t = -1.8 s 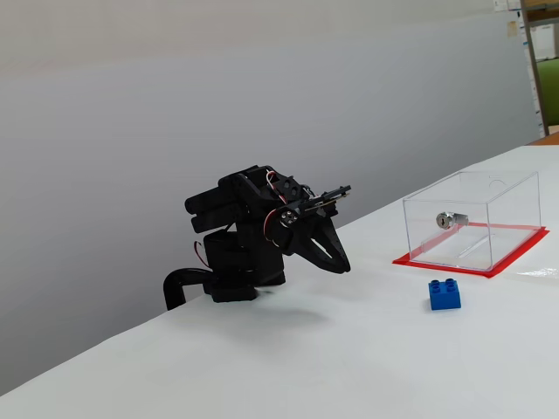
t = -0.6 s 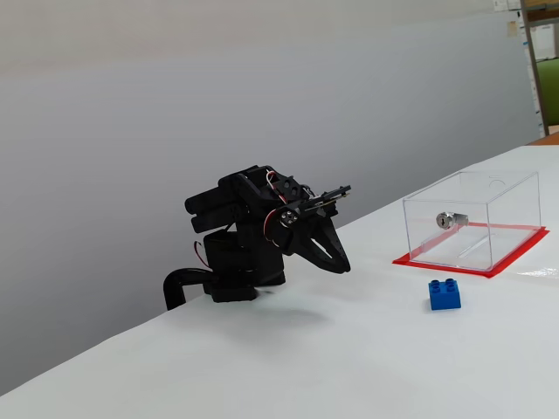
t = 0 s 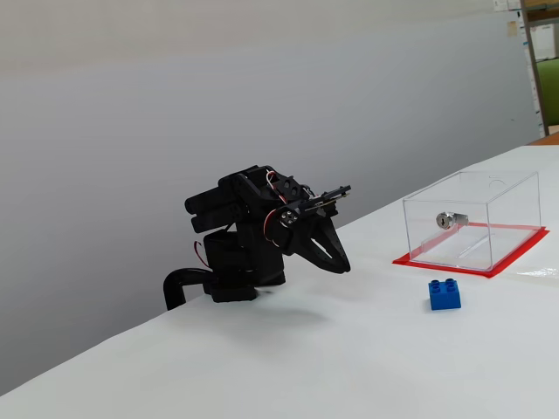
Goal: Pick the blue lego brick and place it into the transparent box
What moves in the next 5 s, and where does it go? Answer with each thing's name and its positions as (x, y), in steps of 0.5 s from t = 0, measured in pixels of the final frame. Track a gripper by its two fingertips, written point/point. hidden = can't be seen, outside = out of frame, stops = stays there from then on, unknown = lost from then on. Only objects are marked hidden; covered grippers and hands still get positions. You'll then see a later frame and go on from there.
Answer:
black robot gripper: (342, 271)/(348, 270) (342, 271)/(348, 270) (342, 271)/(348, 270) (342, 271)/(348, 270) (342, 271)/(348, 270) (342, 271)/(348, 270) (342, 271)/(348, 270) (342, 271)/(348, 270) (344, 270)/(350, 268) (355, 264)/(360, 262) (364, 261)/(369, 258)

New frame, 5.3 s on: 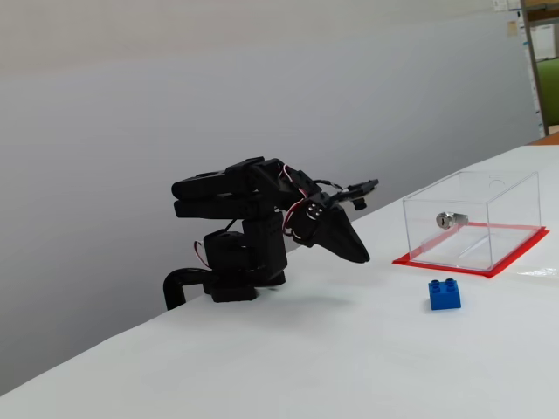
black robot gripper: (363, 262)/(369, 259) (358, 265)/(364, 263) (366, 250)/(371, 248) (377, 251)/(385, 244) (387, 251)/(399, 241) (406, 257)/(419, 245) (422, 270)/(432, 257) (428, 277)/(435, 264) (431, 279)/(437, 266) (434, 285)/(441, 273) (442, 300)/(449, 284)

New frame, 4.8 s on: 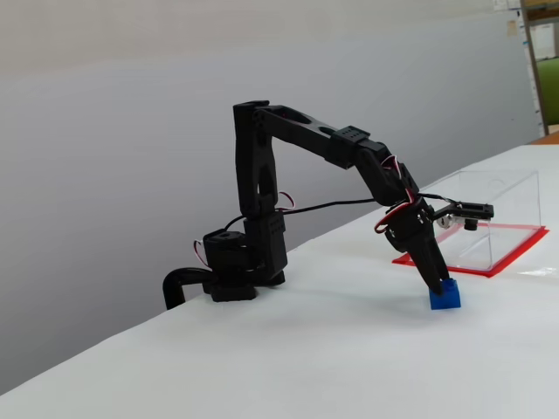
blue lego brick: (445, 295) (445, 295) (446, 287) (448, 279) (449, 226) (431, 154) (419, 130) (446, 137) (462, 146) (471, 169) (471, 213)
black robot gripper: (439, 293)/(447, 281) (445, 311)/(451, 289) (450, 302)/(453, 283) (455, 292)/(456, 276) (458, 236)/(458, 222) (442, 160)/(442, 150) (430, 134)/(430, 127) (458, 141)/(453, 137) (475, 150)/(469, 146) (486, 156)/(477, 152) (488, 156)/(475, 153)

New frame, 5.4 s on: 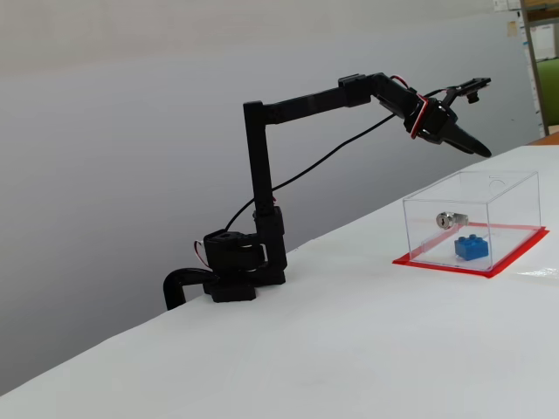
black robot gripper: (490, 156)/(473, 154) (478, 155)/(473, 153) (470, 135)/(468, 134) (439, 136)/(437, 134) (396, 155)/(397, 153) (367, 207)/(371, 204) (357, 251)/(363, 248) (347, 268)/(353, 266) (342, 272)/(348, 269) stops

